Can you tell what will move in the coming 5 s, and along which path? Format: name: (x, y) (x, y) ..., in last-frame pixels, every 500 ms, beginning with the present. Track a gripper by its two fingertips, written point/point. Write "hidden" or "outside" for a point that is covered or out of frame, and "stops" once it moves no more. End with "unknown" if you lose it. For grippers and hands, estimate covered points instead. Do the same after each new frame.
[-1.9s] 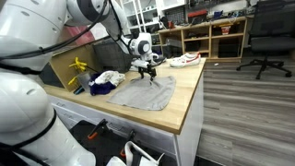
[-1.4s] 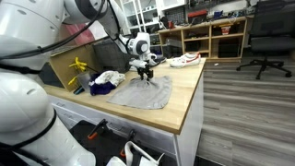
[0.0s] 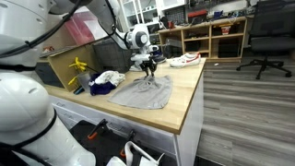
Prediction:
gripper: (153, 76)/(148, 75) (154, 71)/(154, 71) (162, 77)/(161, 77) (164, 80)/(164, 80) (167, 79)/(167, 79) (171, 81)/(170, 81) (170, 80)/(170, 80) (175, 80)/(175, 80) (165, 77)/(165, 77) (163, 81)/(163, 81) (171, 82)/(171, 82)

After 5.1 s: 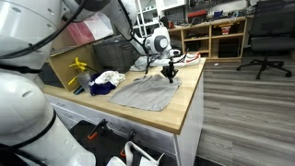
gripper: (172, 82)/(172, 82) (169, 77)/(169, 77) (158, 75)/(158, 75) (149, 78)/(149, 78) (145, 80)/(144, 80) (143, 80)/(143, 80) (141, 79)/(141, 79) (140, 79)/(140, 79) (137, 77)/(137, 77) (139, 74)/(139, 74) (141, 78)/(140, 78)

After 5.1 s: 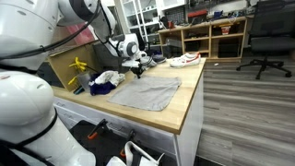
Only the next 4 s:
gripper: (140, 78)/(139, 78) (135, 79)/(135, 79) (135, 79)/(135, 79) (133, 78)/(133, 78) (129, 77)/(129, 77) (134, 65)/(129, 65) (136, 58)/(126, 58) (139, 58)/(127, 59) (141, 61)/(128, 63)

